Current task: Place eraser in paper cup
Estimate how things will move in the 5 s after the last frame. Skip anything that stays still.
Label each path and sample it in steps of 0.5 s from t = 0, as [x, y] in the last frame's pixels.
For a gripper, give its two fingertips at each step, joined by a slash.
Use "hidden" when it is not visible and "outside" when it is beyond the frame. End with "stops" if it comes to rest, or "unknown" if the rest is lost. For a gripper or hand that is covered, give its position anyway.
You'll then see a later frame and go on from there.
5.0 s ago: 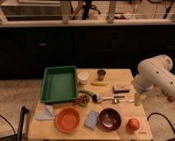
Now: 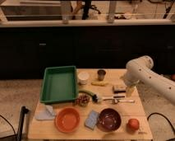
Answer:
robot's right gripper: [128, 94]/[120, 78] [127, 94]/[120, 78] [127, 95]/[120, 79] [126, 95]/[120, 79] [127, 96]/[121, 80] [127, 97]/[122, 82] [128, 98]/[123, 83] [128, 98]/[123, 83] [128, 96]/[123, 81] [127, 95]/[122, 81] [127, 95]/[122, 82]

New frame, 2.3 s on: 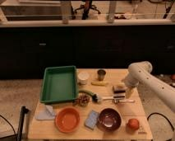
robot's right gripper: [127, 96]/[121, 81] [127, 97]/[122, 82] [128, 98]/[123, 83] [128, 96]/[123, 81] [127, 95]/[122, 81] [126, 94]/[121, 80] [127, 96]/[122, 83] [127, 94]/[124, 87] [129, 91]/[128, 89] [130, 90]/[130, 88] [133, 90]/[132, 88]

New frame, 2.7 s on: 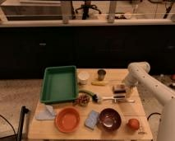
black and white eraser: [121, 89] [122, 89] [122, 89] [123, 89] [123, 89] [124, 88] [124, 88] [125, 88] [126, 88] stops
robot's right gripper: [127, 95]/[122, 82] [127, 96]/[123, 84] [126, 92]/[125, 88] [129, 91]/[129, 89] [131, 90]/[131, 88] [132, 90]/[132, 88] [133, 89]/[132, 87] [134, 88]/[133, 86] [133, 87]/[133, 85] [133, 86]/[132, 84] [132, 85]/[131, 83]

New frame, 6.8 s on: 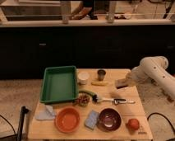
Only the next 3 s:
black and white eraser: [123, 83] [122, 82] [121, 81] [120, 80] [118, 79] [117, 78] [115, 76]
robot's right gripper: [128, 81]/[127, 78] [126, 79]/[126, 77] [125, 78]/[125, 76] [124, 77]/[124, 75] [123, 76]/[122, 74] [121, 75]/[121, 73] [120, 73]/[119, 71]

